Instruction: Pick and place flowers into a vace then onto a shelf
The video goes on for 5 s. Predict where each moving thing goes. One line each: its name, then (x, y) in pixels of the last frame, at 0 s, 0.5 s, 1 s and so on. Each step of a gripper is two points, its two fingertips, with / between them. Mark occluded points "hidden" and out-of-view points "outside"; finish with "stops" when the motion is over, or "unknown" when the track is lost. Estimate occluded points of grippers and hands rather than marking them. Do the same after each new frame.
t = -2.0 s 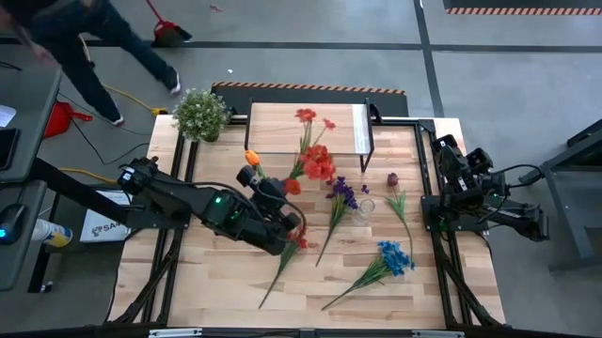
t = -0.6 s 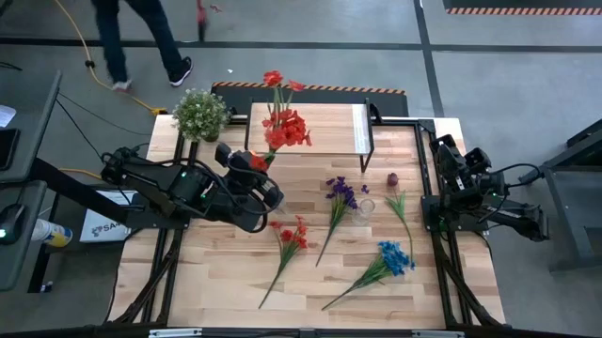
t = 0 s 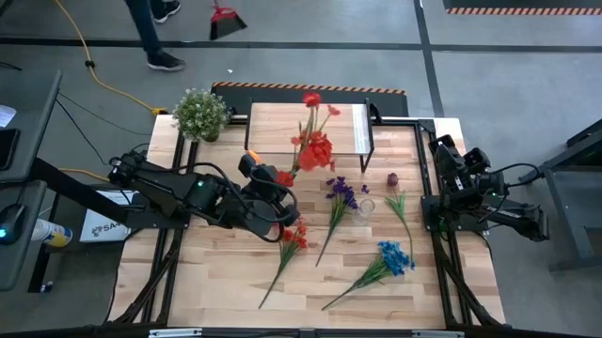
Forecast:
tall red flower bunch: (309, 148) (305, 157) (300, 159) (289, 158) (281, 160) (280, 165) (282, 170) (283, 176) stops
robot's left gripper: (295, 173)/(296, 174) (295, 182)/(296, 183) (288, 178)/(289, 179) (282, 176)/(283, 177) (279, 177)/(280, 178) (279, 180)/(280, 181) (278, 182)/(281, 183) (280, 188)/(286, 191) (281, 197)/(286, 201) (277, 202)/(282, 206) (274, 218)/(278, 222)

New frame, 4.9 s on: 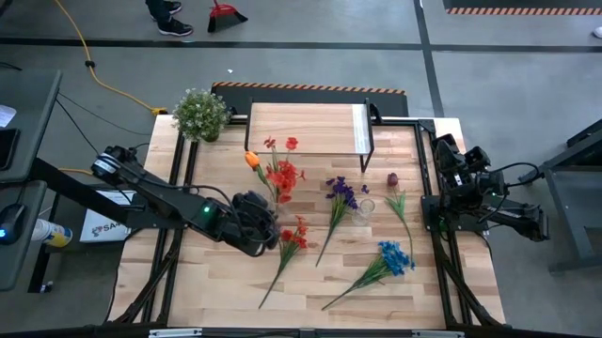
robot's left gripper: (274, 213)/(278, 217) (270, 243)/(274, 247) (259, 264)/(263, 267) (264, 268)/(269, 271) (265, 268)/(269, 271) (260, 261)/(273, 270) (263, 262)/(281, 273) (264, 262)/(282, 274) (263, 264)/(278, 279) (265, 269)/(282, 281) (272, 264)/(290, 272)
robot's right gripper: (439, 142)/(439, 141) (439, 142)/(439, 141) (439, 142)/(439, 142) (437, 145)/(436, 144) (434, 145)/(434, 144) (435, 145)/(434, 144) (433, 145)/(433, 144) (432, 145)/(431, 145) (430, 145)/(430, 145) stops

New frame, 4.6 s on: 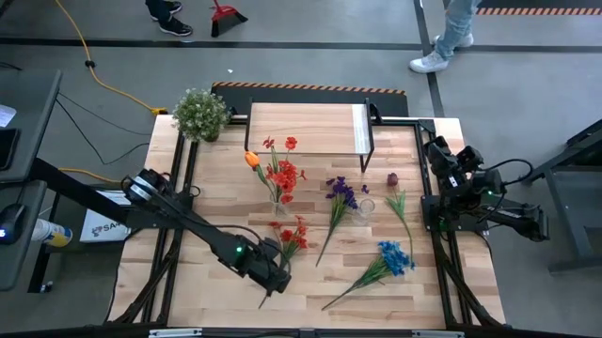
wide red flower bunch: (287, 252) (287, 252) (287, 252) (287, 252) (287, 252) (287, 252) (286, 253) (284, 255) (283, 258) (278, 247) (273, 233)
robot's left gripper: (266, 269)/(283, 280) (272, 264)/(291, 272) (274, 262)/(292, 271) (275, 263)/(293, 271) (270, 266)/(288, 274) (271, 267)/(284, 273) (269, 269)/(279, 274) (270, 269)/(271, 270) (272, 274)/(273, 274) (275, 284)/(276, 284) (286, 264)/(287, 264)

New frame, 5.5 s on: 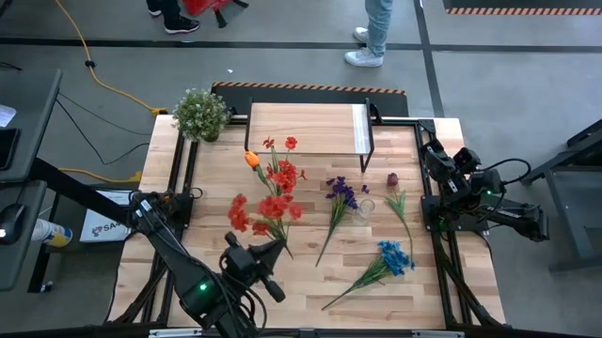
wide red flower bunch: (267, 219) (258, 203) (250, 187) (241, 172) (237, 168) (232, 165) (235, 160) (240, 161) (246, 164) (250, 166) (255, 170)
robot's left gripper: (284, 237)/(285, 239) (281, 225)/(283, 226) (273, 194)/(274, 195) (260, 185)/(261, 186) (246, 176)/(247, 177) (249, 183)/(250, 184) (254, 176)/(255, 177) (258, 174)/(259, 174) (264, 177)/(265, 177) (266, 178)/(268, 179) (266, 181)/(270, 182)
robot's right gripper: (426, 154)/(425, 153) (426, 154)/(425, 154) (427, 153)/(426, 152) (429, 148)/(429, 148) (431, 148)/(430, 148) (431, 144)/(431, 143) stops

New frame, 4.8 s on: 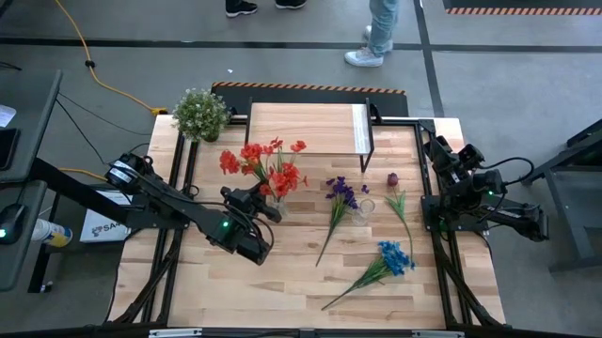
wide red flower bunch: (253, 168) (258, 173) (261, 184) (262, 193) (264, 196) (261, 200) stops
robot's left gripper: (266, 180)/(268, 181) (265, 181)/(271, 183) (265, 188)/(271, 191) (265, 197)/(271, 201) (268, 206)/(273, 211) (266, 214)/(272, 219) (258, 240)/(263, 245) (262, 248)/(267, 252) (270, 256)/(275, 260) (270, 261)/(274, 265) (264, 264)/(269, 268)
robot's right gripper: (432, 142)/(431, 142) (432, 143)/(431, 142) (432, 142)/(431, 142) (431, 143)/(431, 143) (431, 146)/(431, 145) (431, 146)/(431, 145) (431, 146)/(431, 145) (430, 150)/(430, 149) (438, 157)/(438, 156) (440, 166)/(439, 165) (439, 167)/(439, 166)

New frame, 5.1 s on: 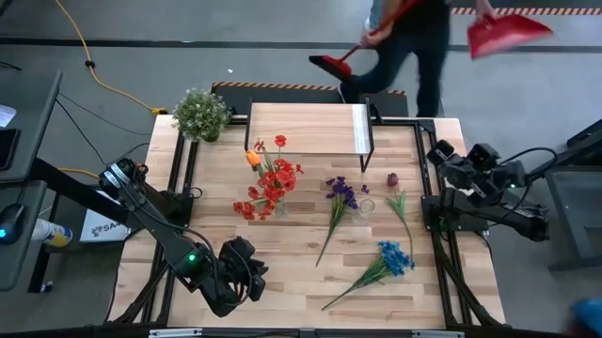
robot's left gripper: (264, 265)/(268, 269) (262, 263)/(267, 268) (260, 263)/(264, 268) (256, 264)/(260, 270) (254, 263)/(259, 269) (254, 263)/(259, 269) (254, 262)/(258, 267) (253, 260)/(257, 266) stops
robot's right gripper: (442, 166)/(441, 166) (439, 172)/(438, 171) (415, 179)/(414, 178) (397, 180)/(397, 180) (406, 190)/(407, 189) (405, 203)/(405, 202) (400, 208)/(400, 208) (400, 199)/(400, 199) (403, 194)/(404, 193) (399, 194)/(406, 190) (397, 194)/(404, 190)

